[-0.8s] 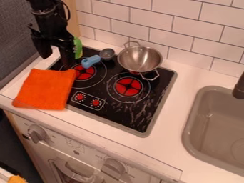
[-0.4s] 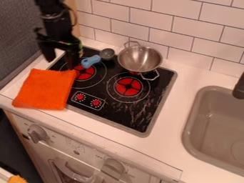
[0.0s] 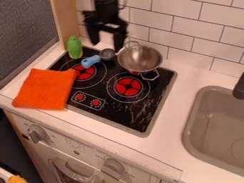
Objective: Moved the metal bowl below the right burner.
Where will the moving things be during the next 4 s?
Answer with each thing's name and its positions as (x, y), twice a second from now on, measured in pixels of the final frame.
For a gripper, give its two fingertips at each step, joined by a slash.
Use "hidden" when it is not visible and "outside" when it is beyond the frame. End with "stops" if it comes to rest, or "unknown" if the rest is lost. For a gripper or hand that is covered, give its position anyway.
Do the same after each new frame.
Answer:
metal bowl: (140, 60) (140, 60) (144, 59) (144, 58) (136, 71) (128, 88) (124, 103) (126, 110) (128, 114)
robot gripper: (95, 44)/(117, 52) (141, 55)/(163, 65) (153, 66)/(168, 73) (156, 65)/(163, 69) (150, 77)/(155, 79) (143, 95)/(148, 98) (140, 116)/(146, 121) (136, 108)/(150, 118) (133, 102)/(152, 117)

